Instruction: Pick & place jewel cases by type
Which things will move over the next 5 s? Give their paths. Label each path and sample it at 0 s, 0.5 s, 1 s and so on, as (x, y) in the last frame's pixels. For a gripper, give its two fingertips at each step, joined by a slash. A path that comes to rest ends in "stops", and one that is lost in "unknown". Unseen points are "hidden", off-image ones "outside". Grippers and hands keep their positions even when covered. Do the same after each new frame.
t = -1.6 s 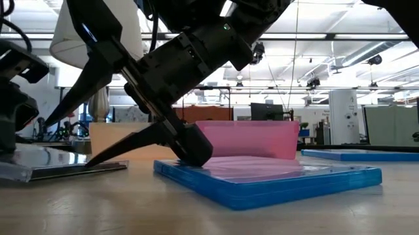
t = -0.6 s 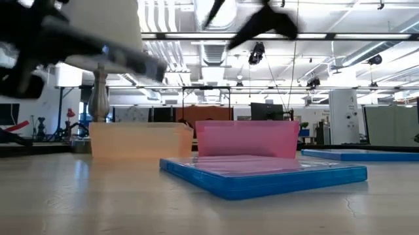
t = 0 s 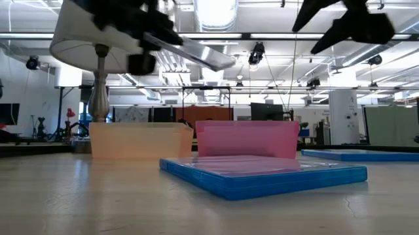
clear jewel case: (190, 51) (209, 81) (229, 111) (231, 128) (235, 147) (236, 151) hidden hidden hidden (236, 151) (236, 151)
blue disc case: (261, 174) (261, 174) (261, 174) (261, 174) (261, 174) (261, 174) (257, 168) (252, 160) (241, 114) (208, 43) (145, 100)
left gripper: (183, 42)/(175, 48) (201, 75)/(193, 80) (219, 107)/(211, 113) (223, 111)/(216, 121) (220, 73)/(217, 84) (181, 48)/(174, 78) (163, 80)/(154, 112) (152, 124)/(143, 155) (130, 103)/(117, 135) (98, 9)/(80, 43) outside
right gripper: (293, 31)/(311, 53) (294, 41)/(315, 61) (296, 50)/(319, 69) (297, 53)/(320, 72) (308, 61)/(331, 82) (300, 120)/(325, 141) (266, 136)/(294, 164) (228, 138)/(257, 174) (205, 104)/(223, 138) (196, 42)/(192, 59) (153, 85)/(158, 95)

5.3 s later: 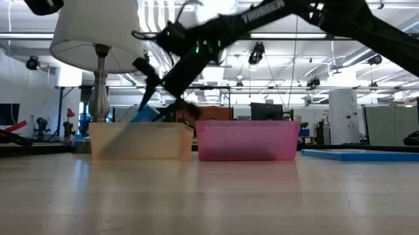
blue disc case: (130, 133) (134, 155) (134, 155) (134, 155) (134, 155) (134, 155) (134, 155) (134, 155) (134, 155) (136, 155) (138, 155)
blue disc case: hidden hidden hidden (36, 173) (36, 173) (38, 158) (41, 134) (44, 109) (112, 102) (145, 112) (143, 131)
left gripper: outside outside outside (39, 104)/(16, 108) outside outside outside outside (80, 2)/(65, 36) (92, 8)/(82, 40) (112, 18)/(109, 46)
right gripper: (138, 112)/(151, 122) (167, 73)/(196, 89) (150, 82)/(194, 103) (134, 84)/(186, 109) (99, 113)/(149, 146) (73, 126)/(112, 159) (62, 113)/(86, 140) (51, 100)/(60, 120) (117, 94)/(119, 108) (195, 102)/(200, 111) (268, 121)/(283, 123)

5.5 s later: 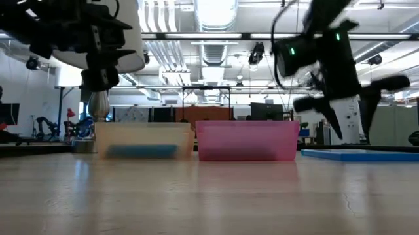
clear jewel case: (236, 151) (224, 151) (219, 151) (219, 151) (219, 151) (219, 151) (219, 151) (219, 151) (219, 151) (219, 151) hidden
blue disc case: (363, 155) (361, 161) (354, 165) (338, 179) (324, 196) (309, 196) (231, 196) (154, 196) (117, 195) (112, 194) (115, 180)
orange plastic bin: (145, 141) (137, 141) stops
pink plastic bin: (247, 140) (231, 141) (225, 141) stops
left gripper: (132, 27)/(136, 52) (136, 25)/(139, 49) (137, 26)/(139, 50) (123, 50)/(117, 72) (110, 83)/(93, 110) (126, 90)/(108, 132) (145, 75)/(132, 123) (165, 60)/(156, 114) (118, 102)/(107, 142) (81, 149)/(57, 174) (124, 139)/(85, 166)
right gripper: (341, 139)/(366, 135) (315, 98)/(343, 106) (330, 121)/(356, 128) (334, 141)/(357, 146) (310, 120)/(333, 131) outside outside (187, 129)/(249, 204) (181, 128)/(245, 203) (162, 118)/(234, 201) (159, 117)/(228, 201)

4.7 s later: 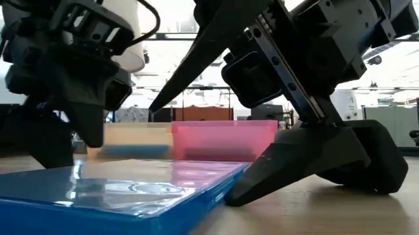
blue disc case: (110, 193) (119, 171) (125, 108) (125, 67) (144, 102) (146, 126) (134, 143) stops
left gripper: (97, 146)/(65, 175) (143, 134)/(98, 160) (133, 95)/(121, 102) (130, 66)/(123, 70) (145, 91)/(137, 97) (136, 86)/(126, 95) (112, 62)/(100, 74) (119, 18)/(106, 37) (114, 7)/(107, 28) (102, 19)/(105, 37) (93, 29)/(104, 45)
right gripper: (151, 110)/(227, 201) (165, 121)/(228, 201) (207, 134)/(257, 195) (227, 142)/(269, 188) (214, 142)/(255, 184) (212, 142)/(252, 183) (226, 113)/(257, 149) (257, 39)/(269, 64) (282, 18)/(283, 38) (303, 32)/(298, 51) (320, 48)/(310, 66)

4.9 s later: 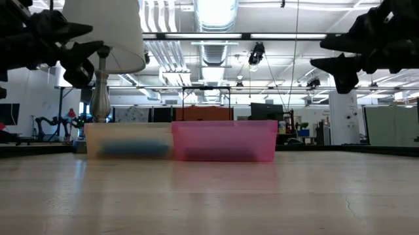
left gripper: (93, 28)/(103, 44) (94, 31)/(106, 48) (82, 23)/(95, 40) (77, 26)/(92, 44) (77, 33)/(93, 42) stops
right gripper: (320, 44)/(310, 62) (319, 64)/(311, 80) (336, 27)/(324, 48) (350, 5)/(333, 27) (349, 11)/(332, 29) (347, 20)/(331, 37) (354, 23)/(335, 40) (366, 19)/(343, 37) (369, 20)/(344, 38) (369, 23)/(344, 40) (369, 25)/(343, 42)

